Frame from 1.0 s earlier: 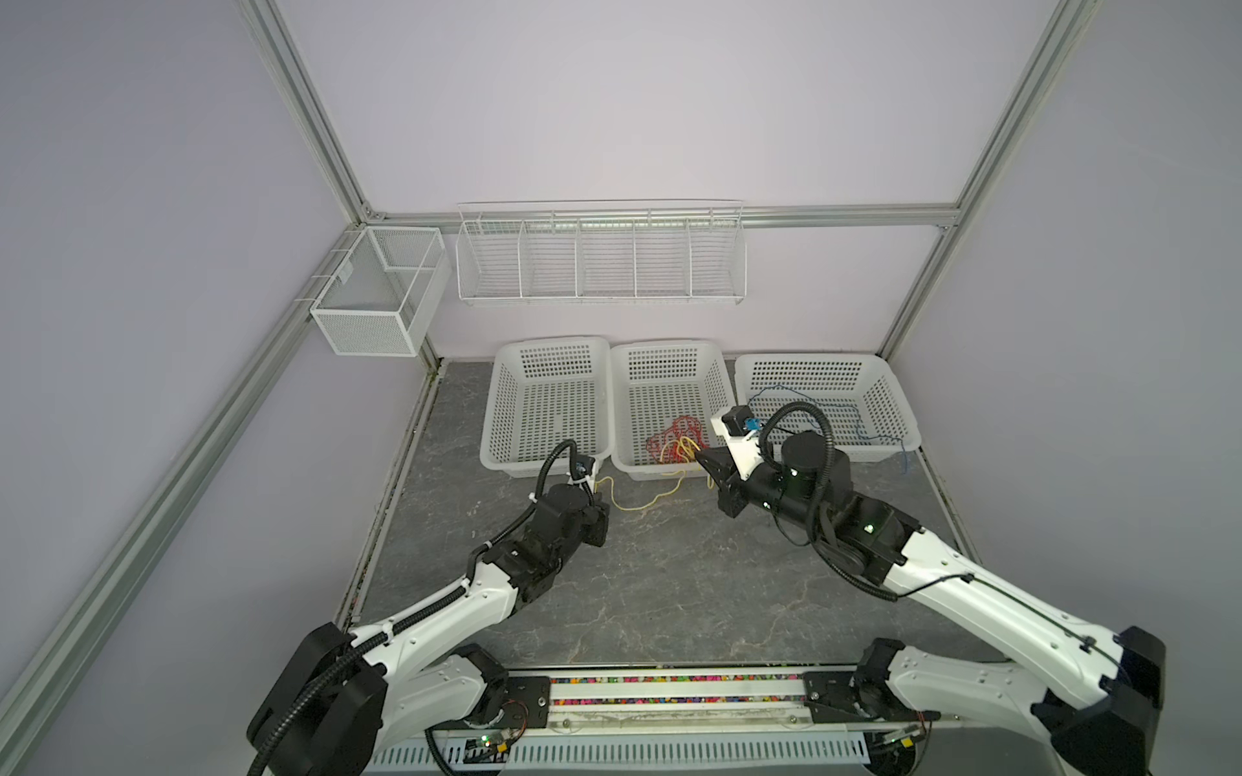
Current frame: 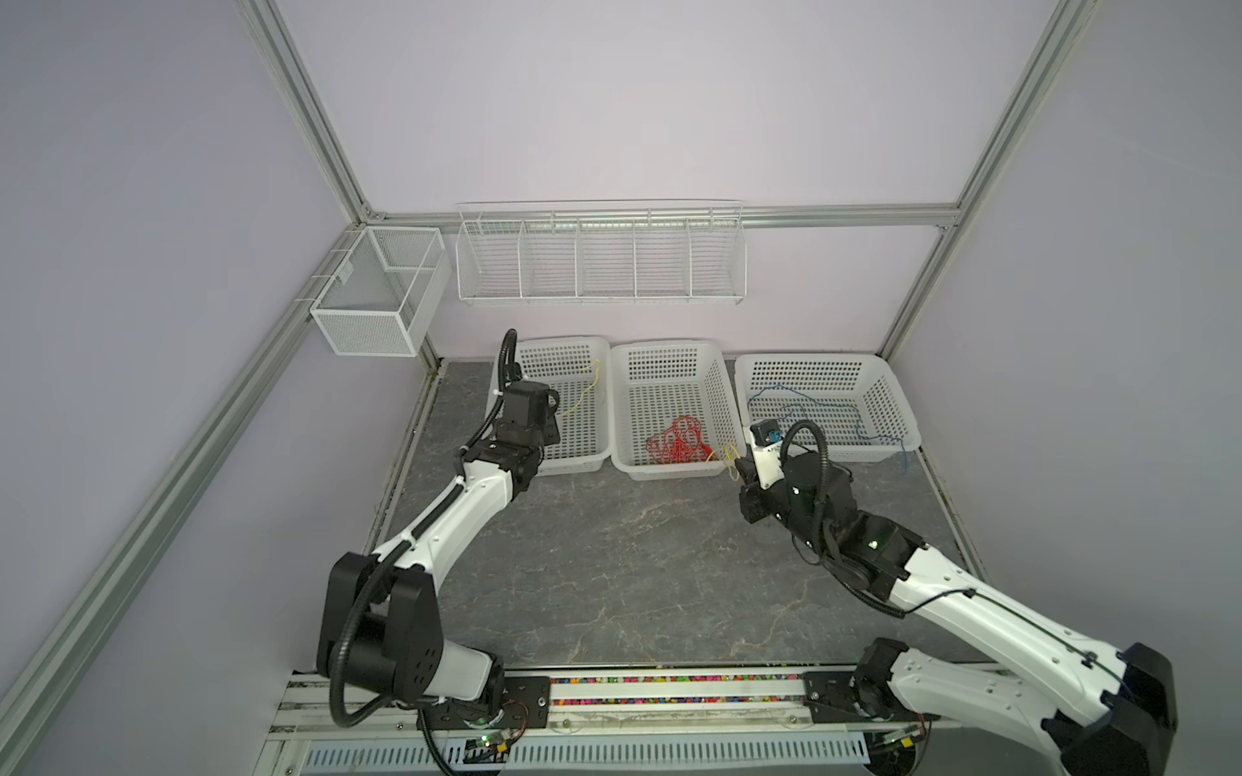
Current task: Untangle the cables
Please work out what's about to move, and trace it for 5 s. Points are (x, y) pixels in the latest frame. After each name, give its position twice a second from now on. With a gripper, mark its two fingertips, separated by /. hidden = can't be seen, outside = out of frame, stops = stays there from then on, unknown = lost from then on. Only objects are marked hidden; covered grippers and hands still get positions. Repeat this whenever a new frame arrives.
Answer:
yellow cable: (578, 396) (575, 405) (569, 414) hidden (553, 431) (553, 431) (553, 431) (553, 431) hidden hidden hidden
yellow cable: (732, 462) (727, 468) (718, 469) (706, 466) (695, 480) (692, 489) (690, 491) (675, 466) (603, 407) (585, 403) (579, 417)
robot's left gripper: (529, 416)/(530, 415) (531, 426)/(533, 425) (524, 422)/(554, 417) (548, 409)/(582, 410) (629, 454)/(657, 476) (660, 458)/(682, 484) (677, 474)/(679, 476) (662, 464)/(663, 465) (589, 397)/(591, 398) (566, 411)/(568, 411) (532, 410)/(580, 409)
robot's right gripper: (737, 462)/(739, 461) (733, 469)/(735, 468) (724, 474)/(725, 473) (719, 464)/(720, 463) (707, 471)/(708, 469) (694, 482)/(695, 481) (691, 483)/(692, 482) (691, 478)/(712, 459) (703, 474)/(745, 449) (718, 478)/(759, 459) (773, 462)/(819, 457)

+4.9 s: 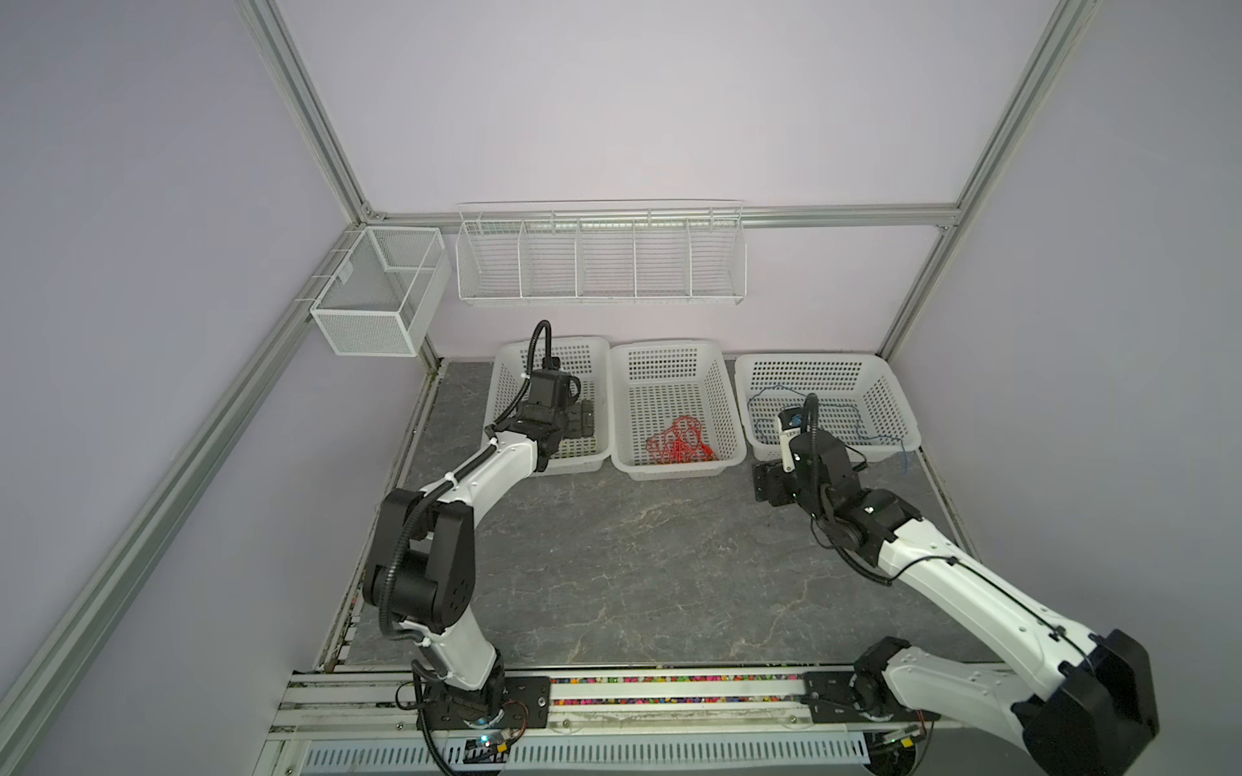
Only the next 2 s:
robot's left gripper: (539, 412)/(585, 412) (492, 447)/(545, 443) (449, 484)/(501, 469) (459, 484)/(507, 470) (457, 464)/(505, 450)
robot's right gripper: (755, 465)/(800, 456) (835, 476)/(881, 481) (818, 466)/(861, 470) (810, 459)/(853, 461) (810, 460)/(852, 461)

